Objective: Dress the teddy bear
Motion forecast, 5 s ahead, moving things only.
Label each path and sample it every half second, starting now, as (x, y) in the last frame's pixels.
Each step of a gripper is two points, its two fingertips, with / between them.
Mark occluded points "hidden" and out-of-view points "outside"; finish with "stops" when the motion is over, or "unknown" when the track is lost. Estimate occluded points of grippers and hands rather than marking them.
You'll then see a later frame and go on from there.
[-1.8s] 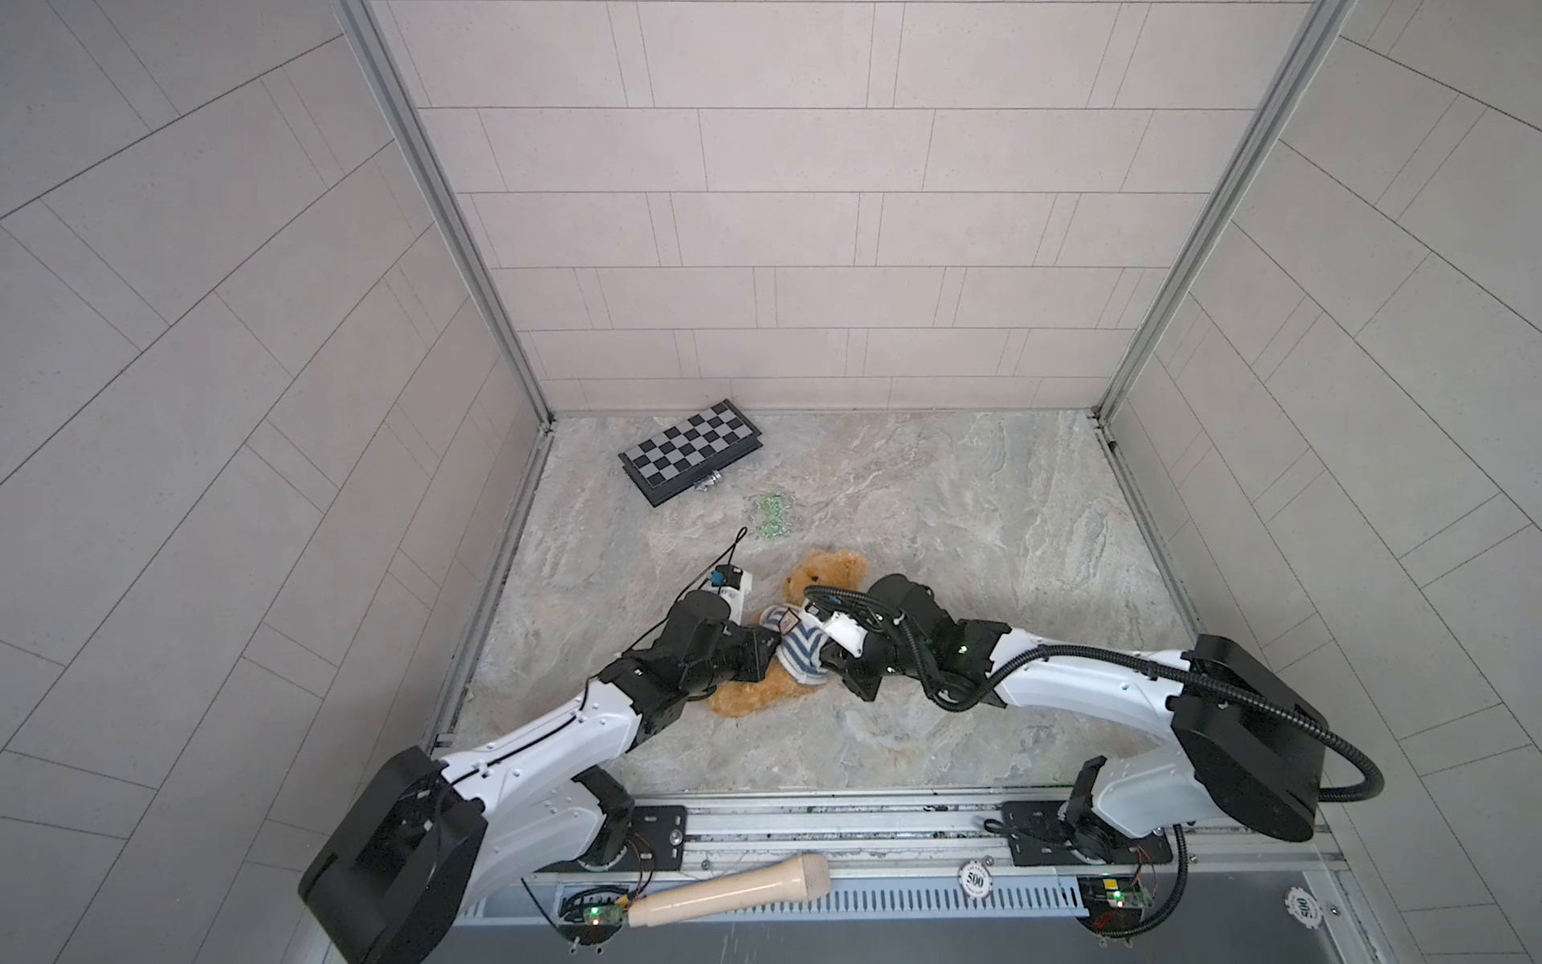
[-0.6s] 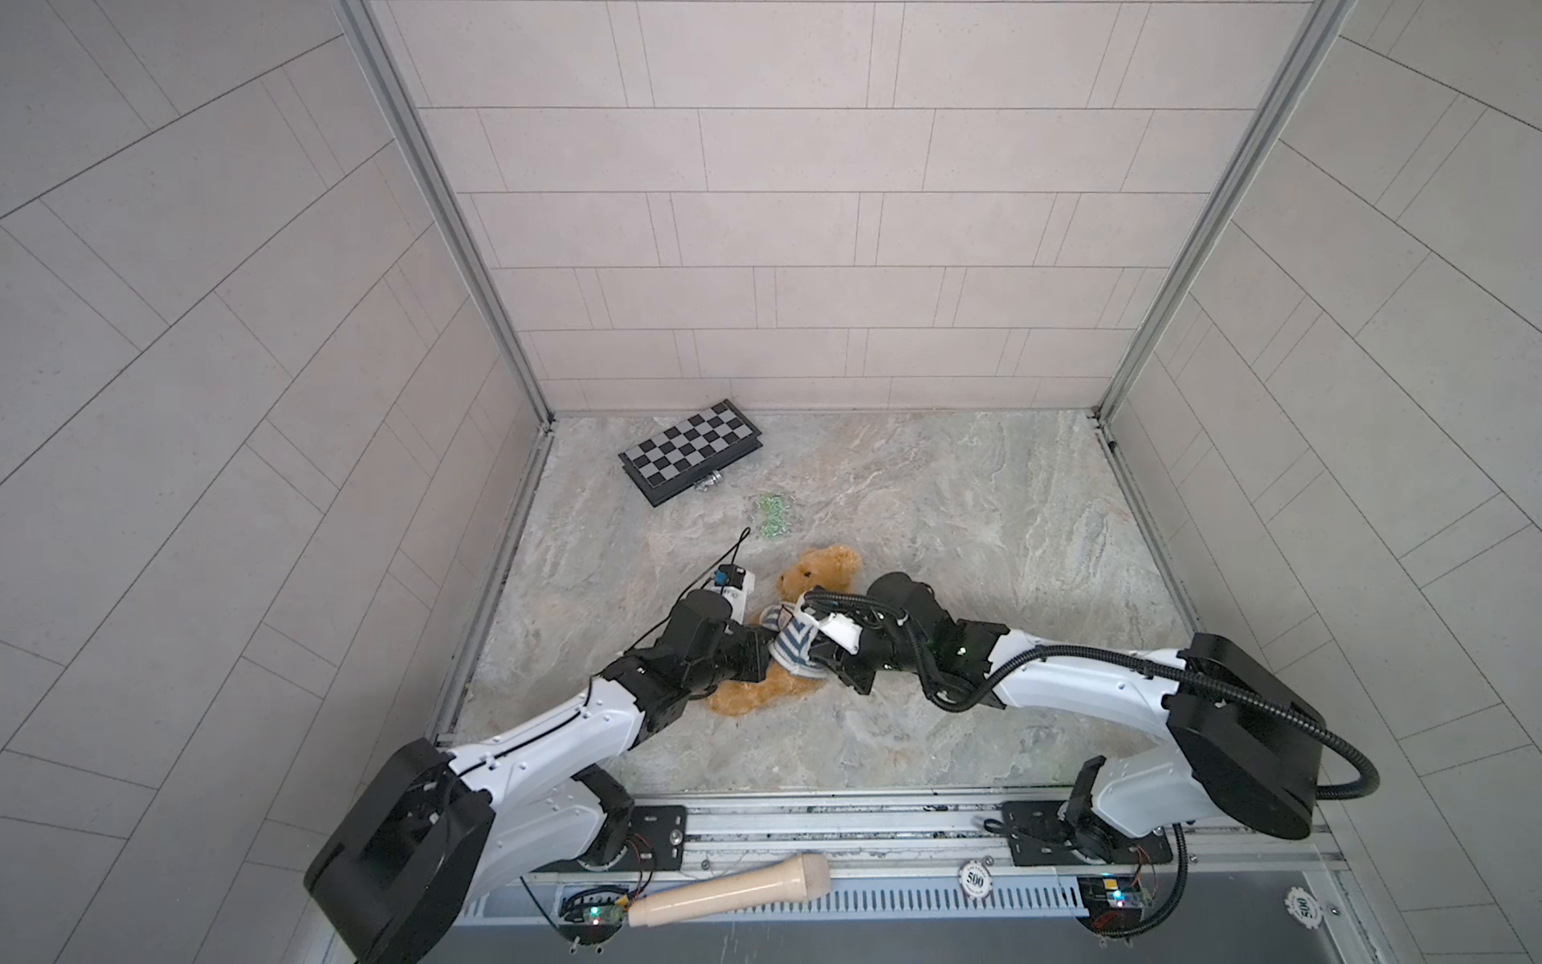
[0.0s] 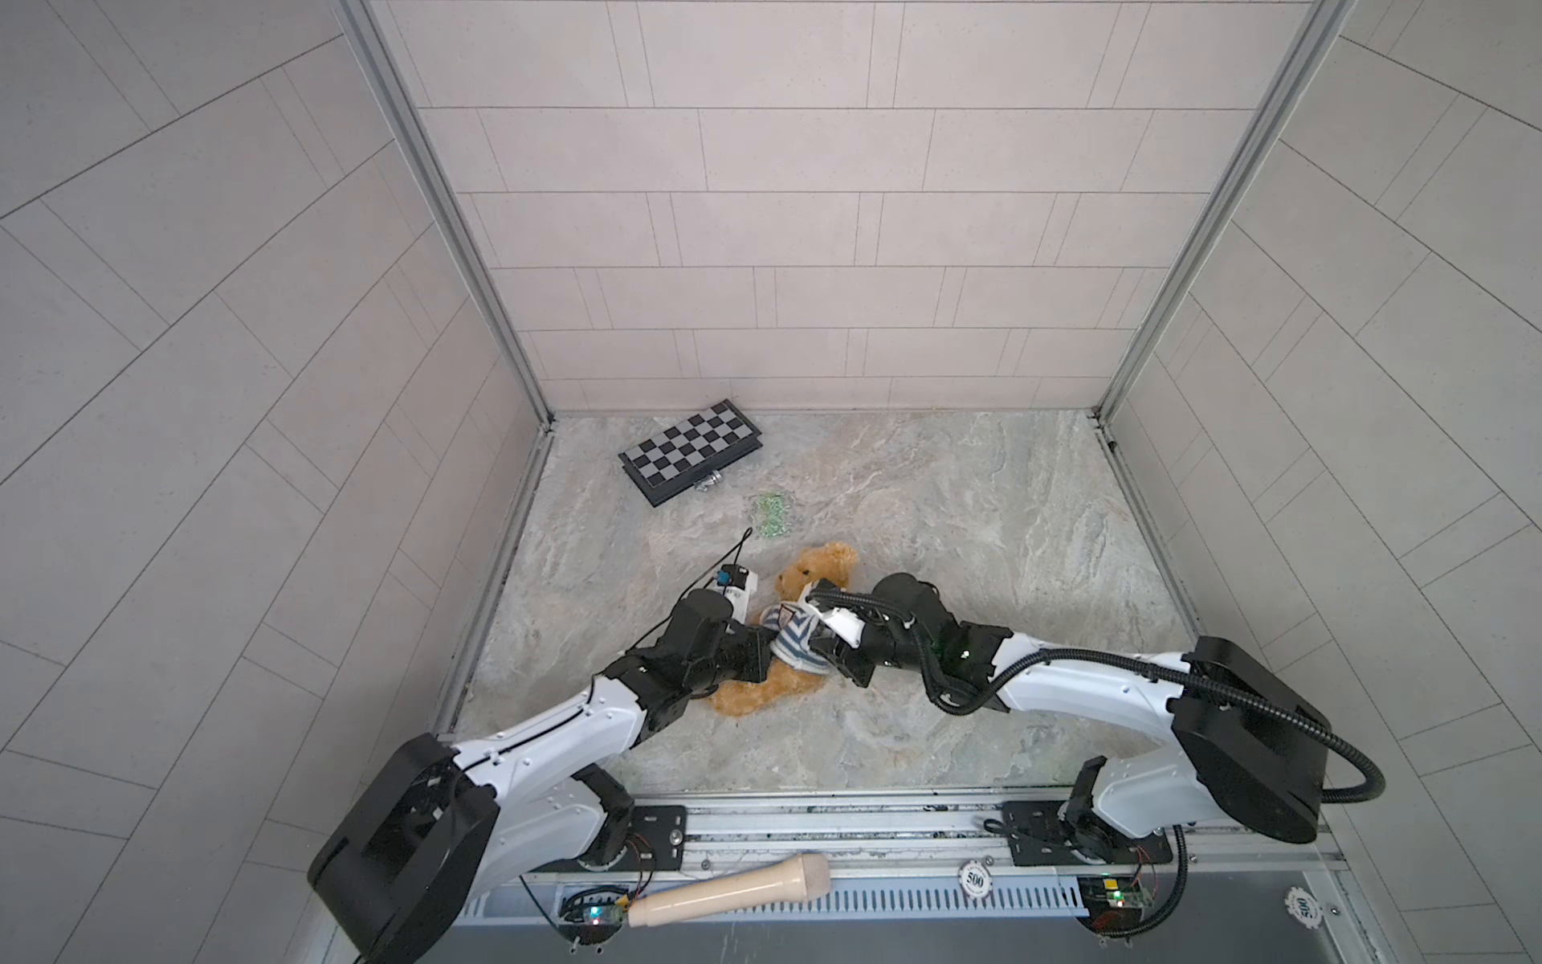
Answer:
brown teddy bear: (788, 634) (788, 634) (797, 630) (806, 625) (816, 622) (815, 622) (817, 626) (814, 634) (805, 644) (811, 646) (818, 645)
blue and white striped shirt: (800, 636) (800, 636) (810, 631) (820, 626) (830, 622) (829, 626) (821, 628) (808, 634) (796, 647) (804, 650) (811, 648)
left gripper: (778, 629)/(776, 639) (778, 629)/(776, 639) (790, 630)/(788, 640) (802, 631)/(801, 642) (820, 635)/(820, 647) (827, 631)/(827, 643) (814, 632)/(814, 644) (794, 630)/(794, 642) (772, 625)/(772, 637) (783, 630)/(783, 642) (794, 636)/(794, 648)
right gripper: (807, 629)/(812, 646) (800, 624)/(807, 641) (817, 617)/(821, 633) (834, 609)/(836, 626) (848, 602)/(848, 619) (838, 604)/(838, 619) (828, 610)/(828, 624) (819, 622)/(819, 633) (817, 642)/(817, 651) stops

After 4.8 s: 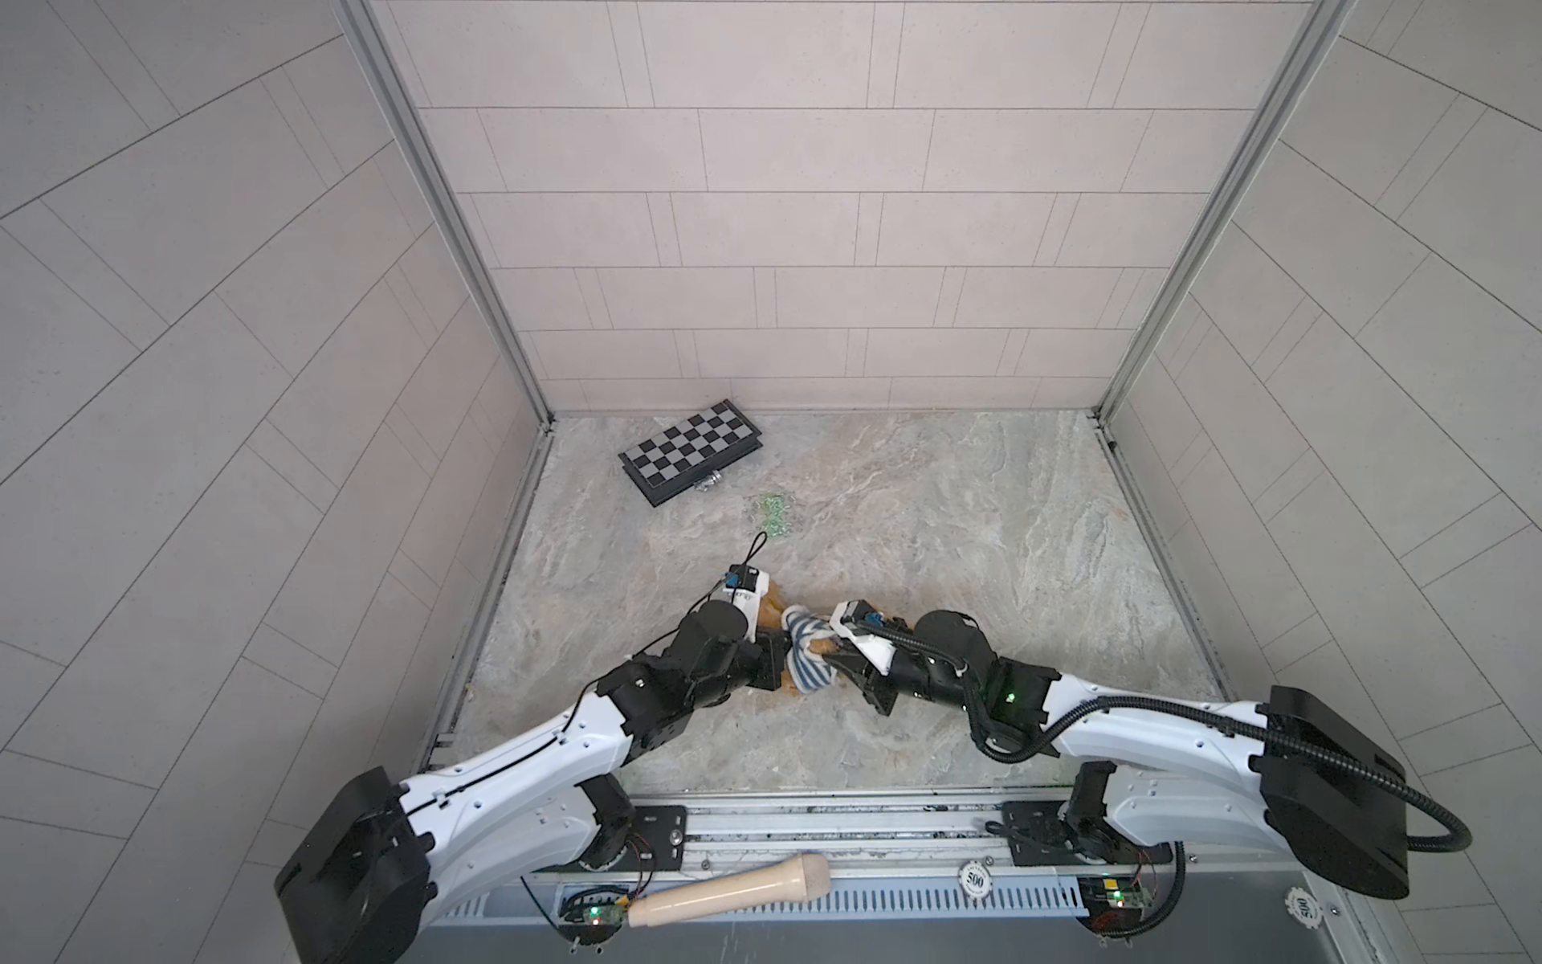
right gripper: (824, 648)/(824, 658) (818, 641)/(820, 653) (818, 643)/(820, 656) (828, 658)/(828, 670) (814, 661)/(814, 673) (805, 654)/(806, 667) (812, 641)/(814, 654) (834, 624)/(834, 634) (843, 586)/(843, 595) (837, 590)/(837, 600) (827, 614)/(827, 624)

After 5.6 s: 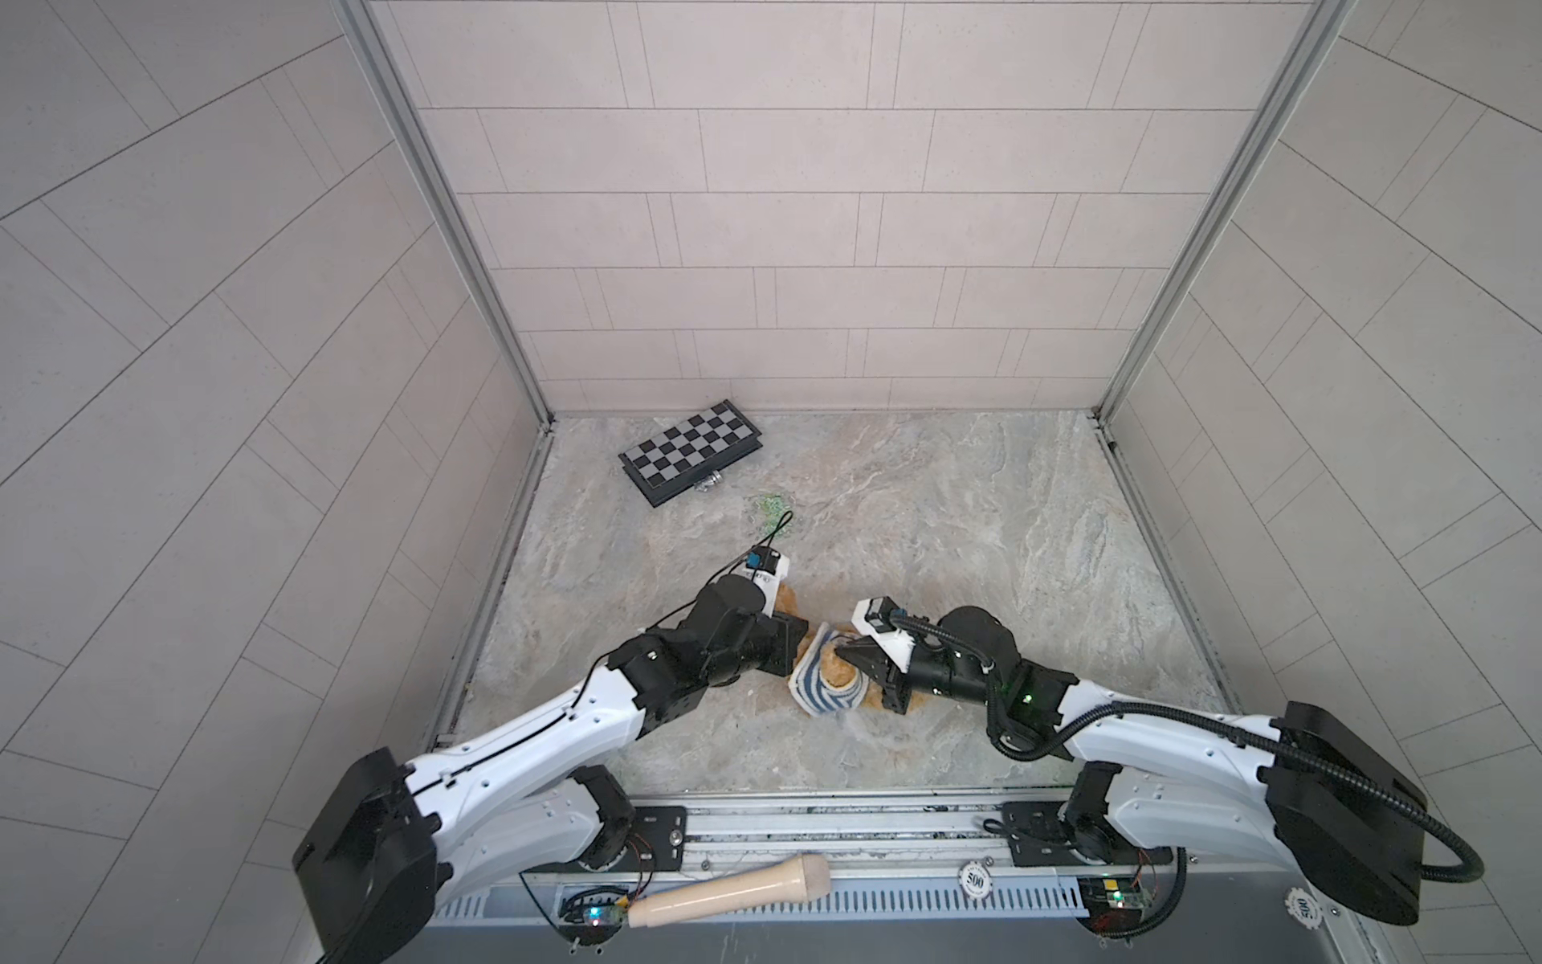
blue and white striped shirt: (826, 670) (831, 669) (835, 668) (839, 666) (844, 660) (844, 650) (840, 638) stops
right gripper: (836, 643)/(836, 653) (839, 648)/(839, 658) (843, 652)/(843, 663) (846, 651)/(846, 663) (847, 630)/(847, 640) (847, 609)/(847, 619) (845, 593)/(845, 602) (852, 597)/(852, 606) (860, 596)/(860, 606) (860, 584)/(861, 594) (862, 572)/(864, 582)

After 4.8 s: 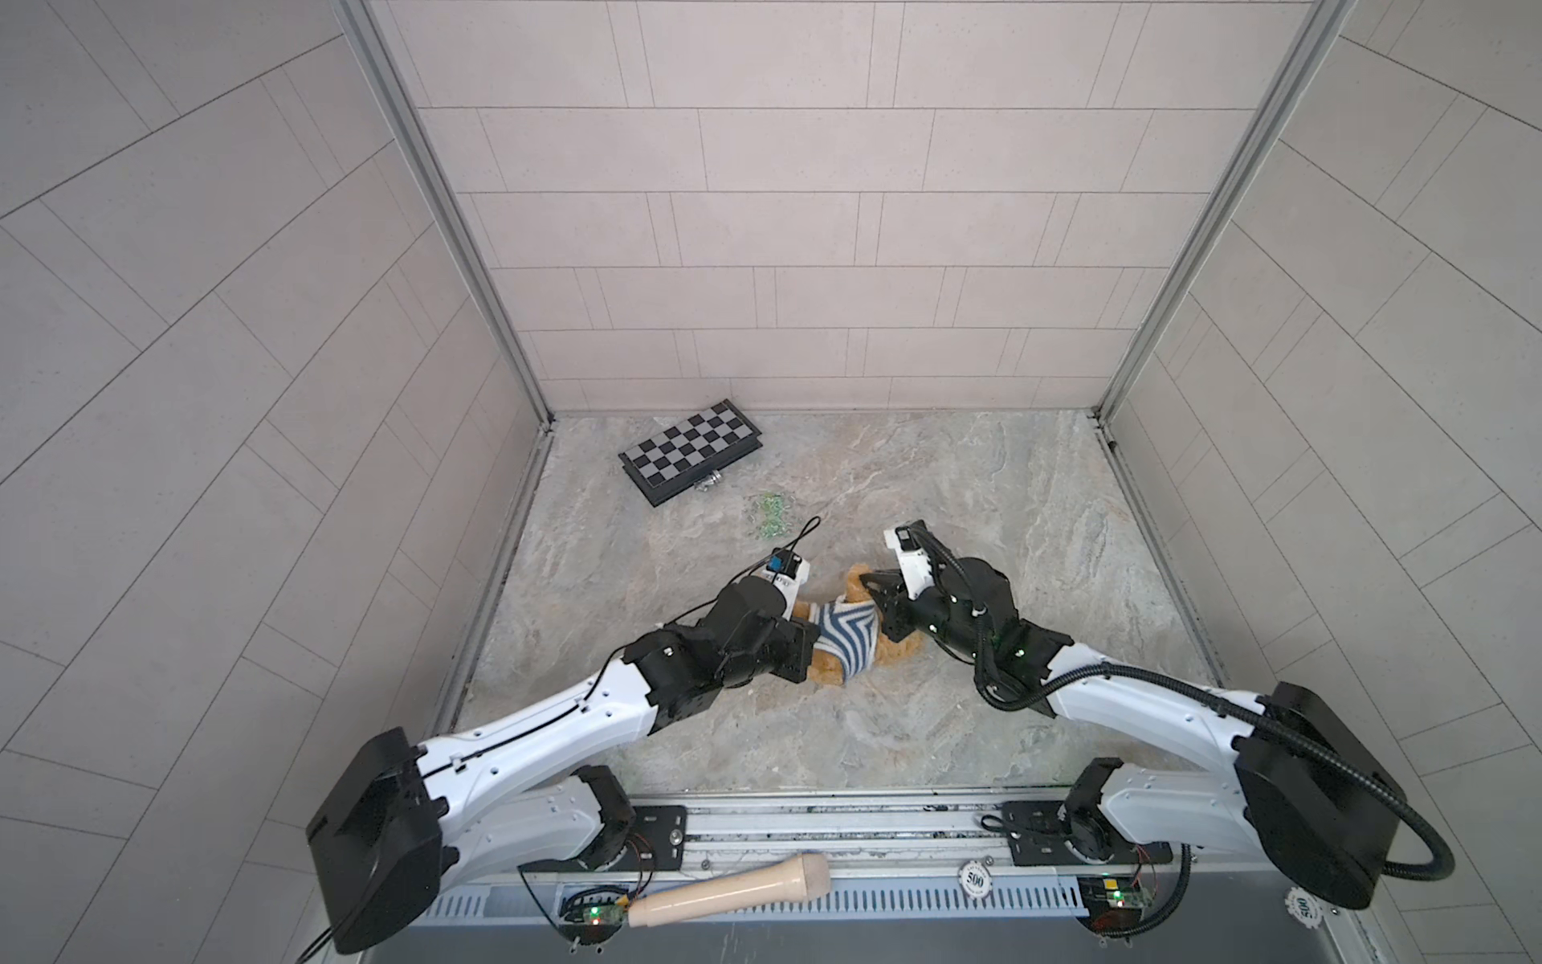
brown teddy bear: (848, 627) (846, 624) (846, 622) (847, 618) (843, 611) (842, 603) (843, 595) (848, 590) (853, 590) stops
blue and white striped shirt: (843, 634) (844, 627) (841, 622) (841, 620) (839, 615) (840, 607) stops
left gripper: (819, 624)/(819, 634) (817, 612)/(817, 622) (812, 598)/(812, 610) (816, 595)/(816, 607) (812, 594)/(810, 610) (822, 596)/(818, 612) (843, 602)/(841, 612) (846, 598)/(843, 607) (838, 600)/(838, 610) (827, 608)/(826, 617) (816, 615)/(814, 625)
right gripper: (860, 574)/(863, 583) (867, 573)/(874, 590) (879, 578)/(901, 617) (884, 615)/(906, 647) (886, 611)/(905, 636) (893, 599)/(907, 618) (899, 593)/(908, 607) (901, 588)/(911, 602) (908, 593)/(918, 605) stops

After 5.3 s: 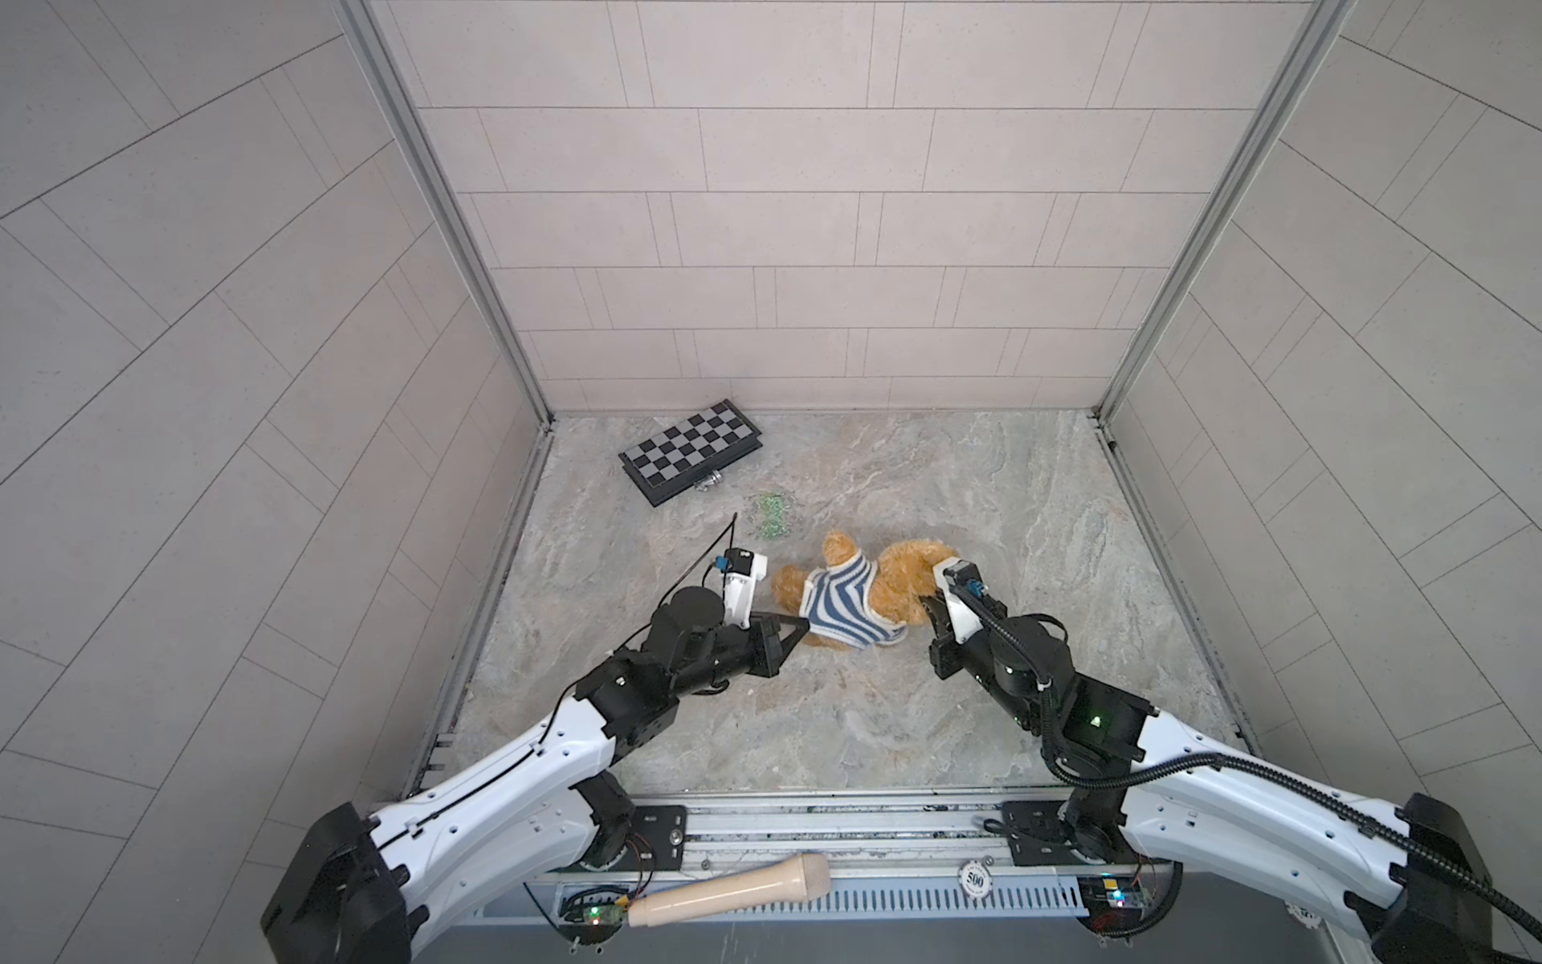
brown teddy bear: (863, 593) (868, 590) (884, 579) (891, 572) (888, 575) (885, 578) (882, 578) (880, 577) (877, 576) (870, 580) (862, 585)
blue and white striped shirt: (848, 602) (854, 597) (869, 584) (876, 577) (872, 581) (868, 585) (867, 585) (867, 584) (867, 583) (860, 588) (850, 594)
left gripper: (810, 619)/(807, 629) (825, 618)/(823, 631) (865, 623)/(861, 637) (883, 618)/(878, 630) (866, 621)/(861, 633) (849, 624)/(844, 636) (857, 621)/(852, 633) (870, 617)/(865, 629) (884, 613)/(879, 625) (867, 603)/(864, 615) (843, 593)/(841, 602)

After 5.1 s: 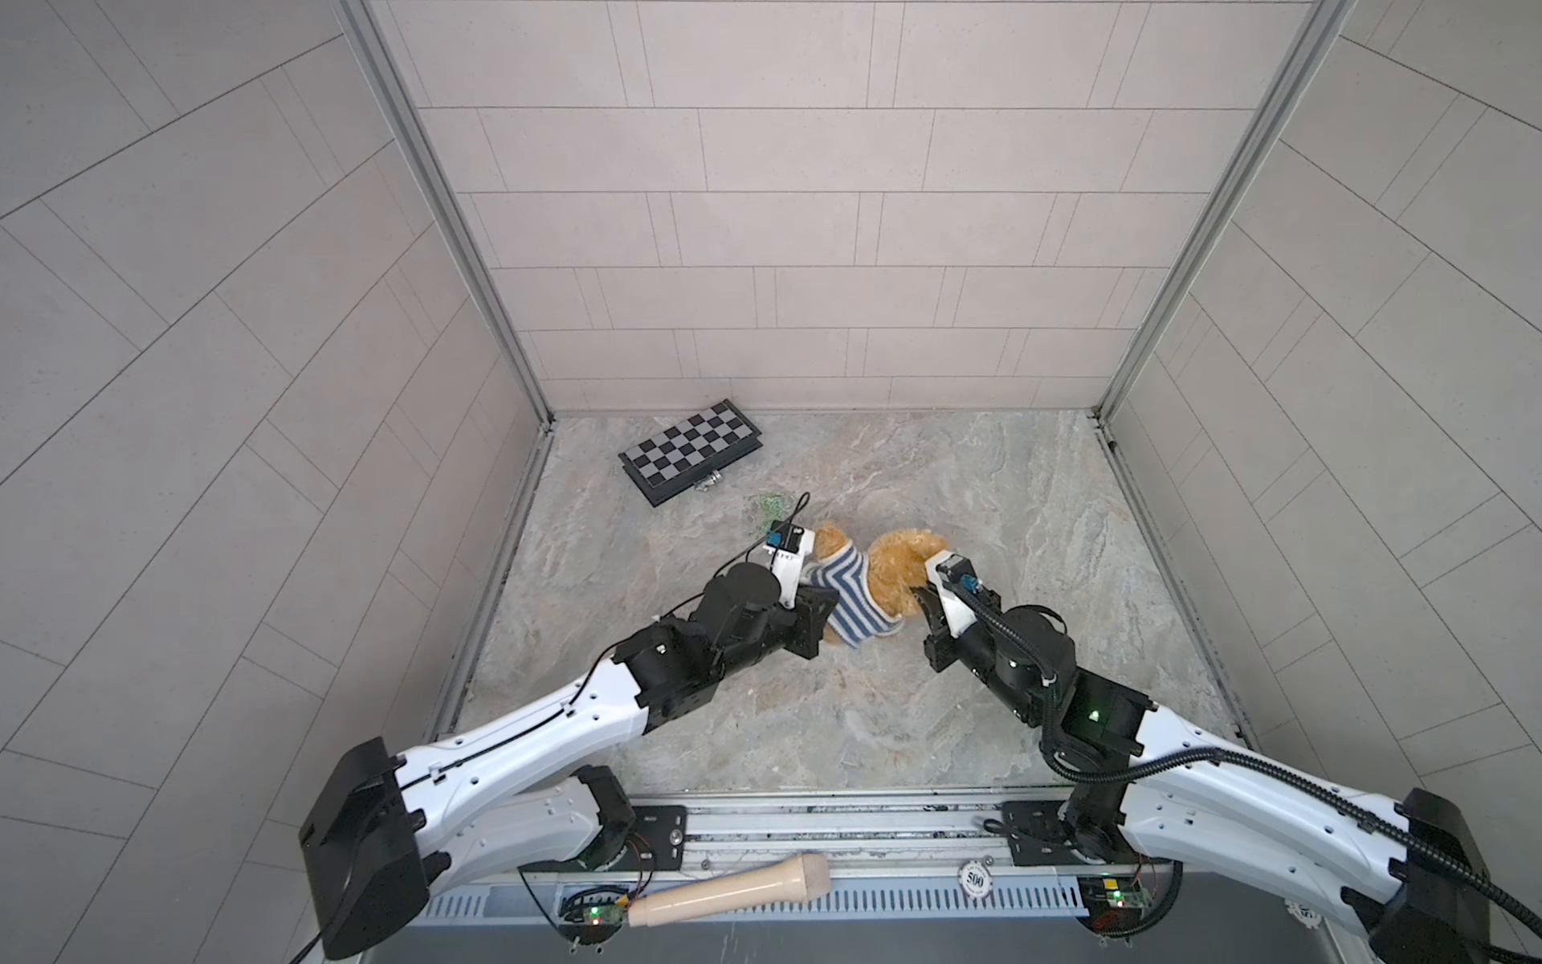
left gripper: (838, 590)/(836, 600) (824, 559)/(822, 571) (802, 552)/(800, 564) (807, 594)/(795, 620) (797, 609)/(788, 635) (810, 617)/(805, 640) (822, 620)/(832, 636) (811, 590)/(824, 604) (800, 580)/(814, 595) (798, 587)/(812, 603) (798, 591)/(812, 610)
right gripper: (911, 586)/(920, 595) (896, 595)/(908, 605) (899, 598)/(908, 607) (899, 598)/(908, 607) (900, 591)/(909, 602) (905, 564)/(914, 577) (911, 557)/(917, 574) (903, 562)/(910, 578) (896, 577)/(906, 595) (880, 604)/(896, 627) (867, 605)/(887, 635)

